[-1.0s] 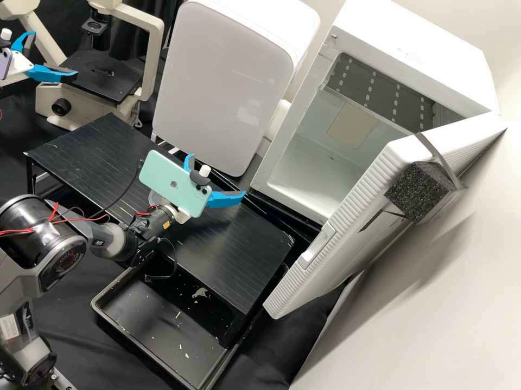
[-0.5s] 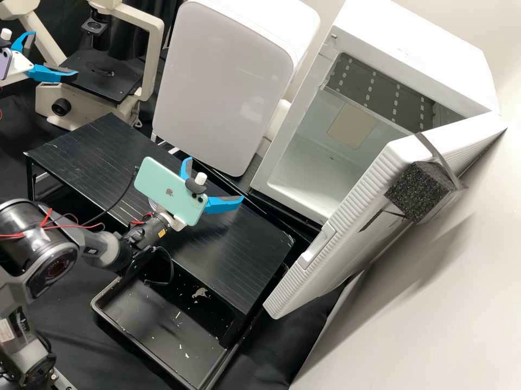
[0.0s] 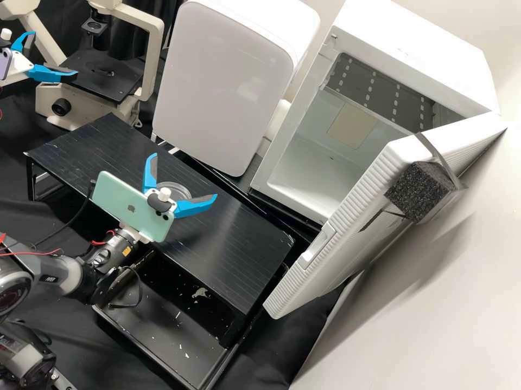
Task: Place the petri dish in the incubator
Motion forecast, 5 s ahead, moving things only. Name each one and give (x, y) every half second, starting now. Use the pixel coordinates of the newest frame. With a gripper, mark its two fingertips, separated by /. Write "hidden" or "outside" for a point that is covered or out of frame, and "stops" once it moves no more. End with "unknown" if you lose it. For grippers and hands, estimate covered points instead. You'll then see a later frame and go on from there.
clear petri dish: (170, 201) (170, 201) (170, 201) (170, 201) (170, 201) (171, 201) (172, 201) (174, 202) (176, 202) (234, 211) (289, 198)
right gripper: (156, 154)/(217, 195) (135, 167)/(198, 202) (143, 170)/(203, 207) (150, 174)/(208, 212) (148, 175)/(207, 212) (147, 177)/(204, 211) (151, 178)/(203, 210) (155, 179)/(202, 208) (160, 179)/(205, 208) (222, 185)/(263, 223) (279, 171)/(317, 214)

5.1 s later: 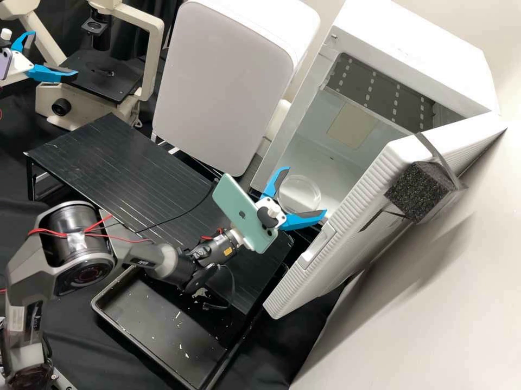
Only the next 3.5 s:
clear petri dish: (299, 194) (313, 180) (311, 184) (310, 188) stops
right gripper: (289, 167)/(326, 210) (301, 156)/(338, 193) (301, 161)/(337, 195) (300, 165)/(336, 199) (300, 165)/(337, 201) (294, 165)/(336, 206) (282, 166)/(329, 210) (256, 193)/(300, 251)

